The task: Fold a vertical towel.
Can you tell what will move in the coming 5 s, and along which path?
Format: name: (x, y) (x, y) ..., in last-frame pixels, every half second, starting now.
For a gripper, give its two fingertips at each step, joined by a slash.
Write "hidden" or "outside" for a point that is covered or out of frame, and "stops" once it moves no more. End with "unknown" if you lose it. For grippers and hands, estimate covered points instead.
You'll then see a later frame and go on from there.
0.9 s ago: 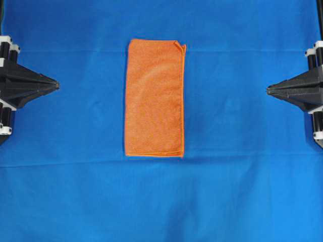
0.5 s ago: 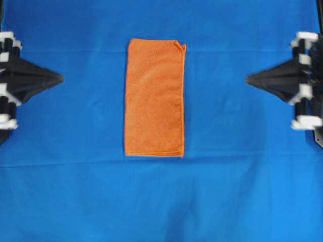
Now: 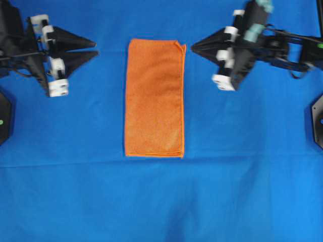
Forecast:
orange towel: (155, 98) (155, 97) (155, 95) (154, 94) (156, 83) (156, 75) (155, 83) (155, 99) (155, 104) stops
robot's left gripper: (94, 43)/(98, 57) (115, 26)/(129, 50) (127, 32)/(140, 52) (136, 42)/(138, 45) (138, 33)/(141, 36) (137, 20)/(140, 24) (133, 39)/(134, 44) (131, 86)/(132, 91) (134, 116)/(134, 121) (133, 120)/(132, 125) (133, 114)/(132, 133)
robot's right gripper: (192, 56)/(196, 43) (177, 54)/(187, 30) (177, 52)/(187, 31) (179, 49)/(183, 41) (181, 36)/(185, 28) (182, 24)/(186, 16) (184, 40)/(187, 30) (185, 84)/(187, 73) (185, 113)/(186, 103) (183, 117)/(184, 107) (181, 132)/(184, 102)

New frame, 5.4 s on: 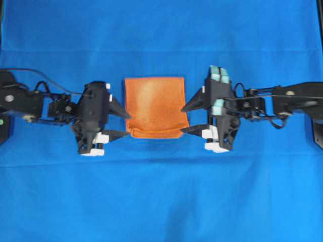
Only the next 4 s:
robot's left gripper: (131, 115)/(129, 135) (109, 105)/(107, 128) (63, 95)/(59, 120) (50, 97)/(46, 120) stops
robot's right gripper: (182, 135)/(184, 105) (204, 127)/(203, 91) (255, 120)/(252, 82) (267, 117)/(266, 83) stops

